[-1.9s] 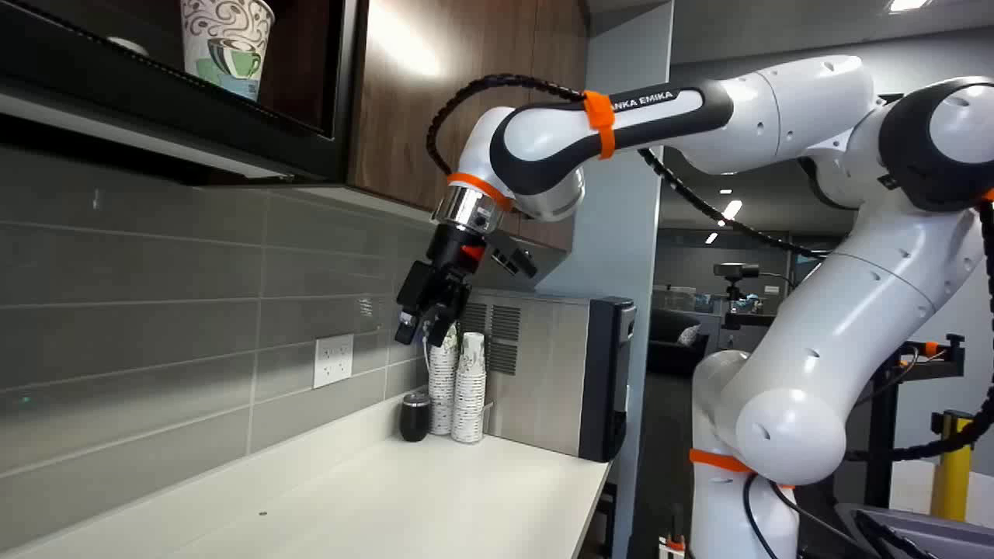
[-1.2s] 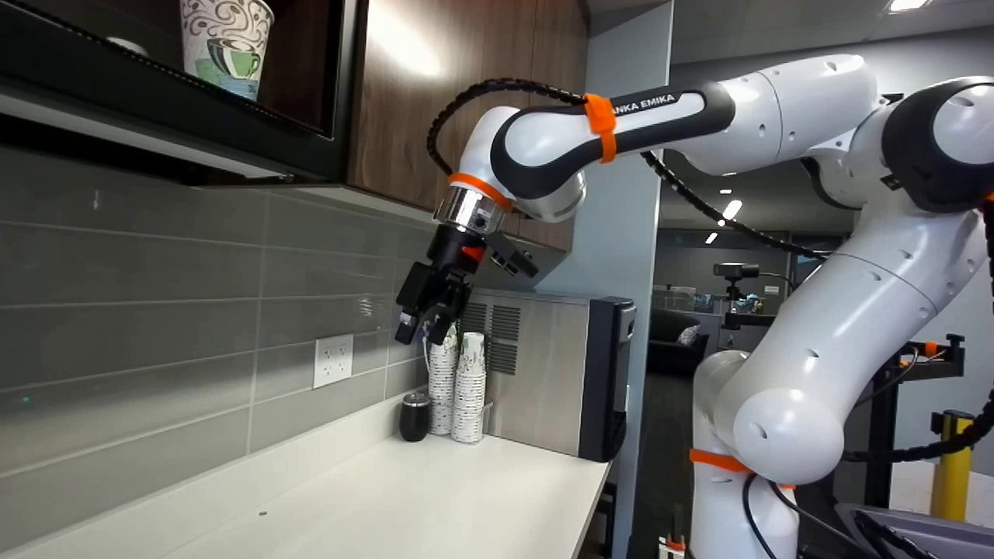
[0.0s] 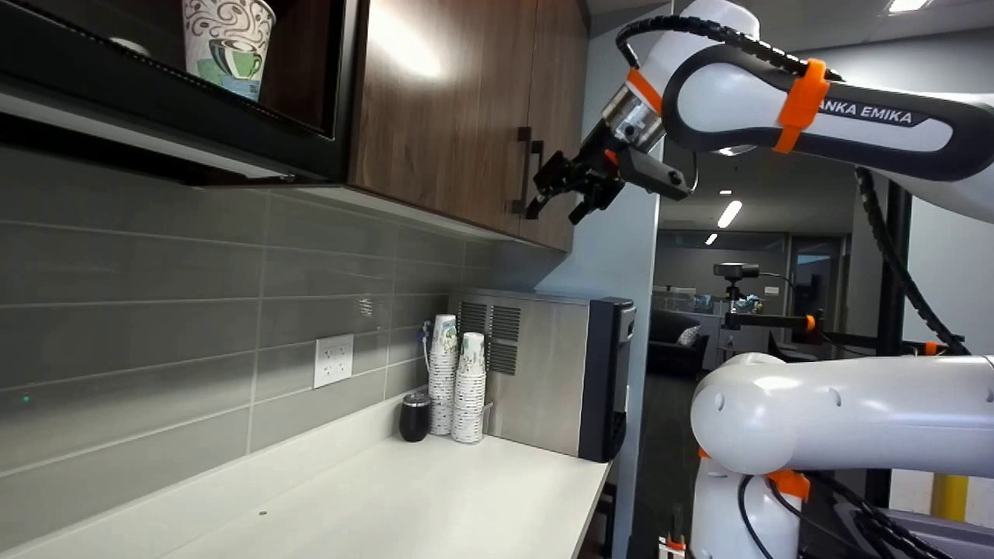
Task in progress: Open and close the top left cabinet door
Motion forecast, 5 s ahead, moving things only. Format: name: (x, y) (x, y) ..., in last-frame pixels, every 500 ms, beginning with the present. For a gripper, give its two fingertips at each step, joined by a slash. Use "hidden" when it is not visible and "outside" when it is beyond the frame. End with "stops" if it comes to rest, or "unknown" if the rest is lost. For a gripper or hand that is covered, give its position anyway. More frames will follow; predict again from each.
gripper: (569, 222)/(533, 214) (603, 165)/(566, 155) (606, 143)/(571, 135) (610, 142)/(574, 140) (583, 157)/(549, 157) (562, 166)/(530, 165) (551, 170)/(520, 169) (550, 169)/(520, 167) (554, 172)/(523, 171) (559, 172)/(527, 170) (576, 172)/(543, 171)

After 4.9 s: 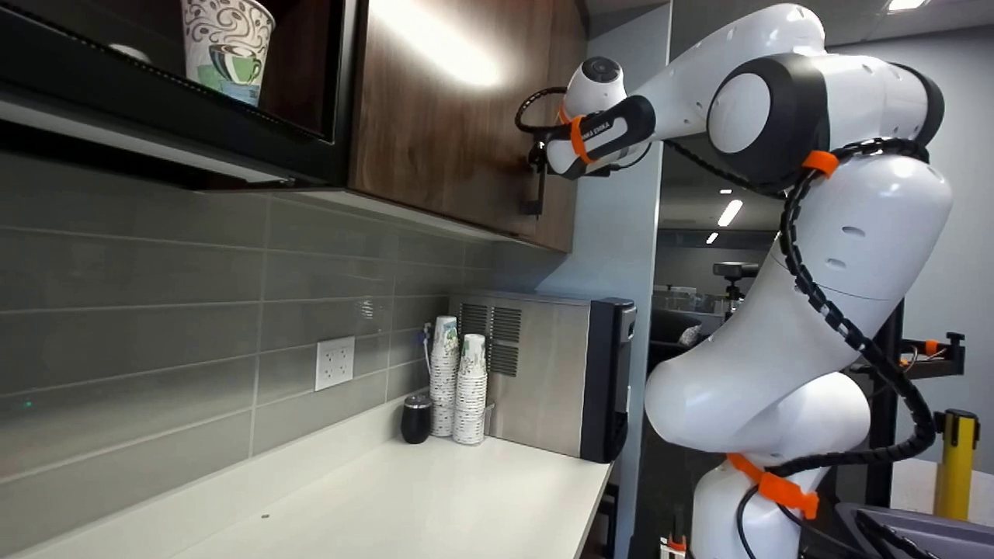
brown wooden cabinet door with black handle: (453, 110) (467, 109) (477, 109) (488, 109) stops
gripper: (573, 172)/(540, 170) (592, 172)/(559, 171) (619, 172)/(583, 173) (640, 169)/(604, 173) (647, 166)/(611, 172) (633, 183)/(600, 191) (629, 191)/(598, 199) (629, 192)/(598, 201) (621, 193)/(595, 199) (614, 182)/(589, 185) (618, 176)/(594, 179)

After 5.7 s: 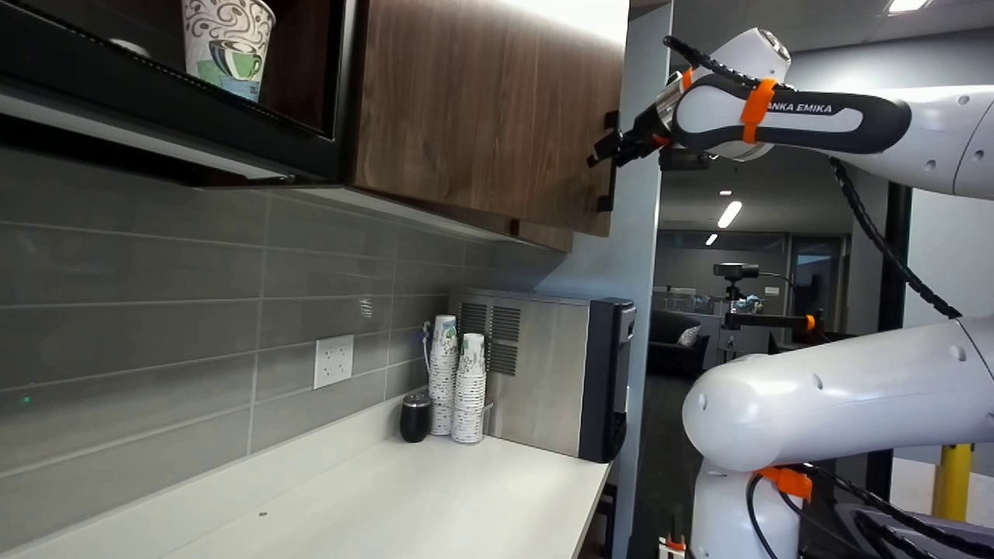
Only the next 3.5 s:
brown wooden cabinet door with black handle: (491, 109) (482, 109) (472, 109) (458, 109) (445, 109) stops
gripper: (615, 164)/(589, 165) (598, 167)/(571, 166) (578, 169)/(551, 166) (558, 171)/(532, 164) (530, 165)/(507, 152) (519, 162)/(496, 147) (529, 163)/(505, 151) (538, 183)/(514, 173)

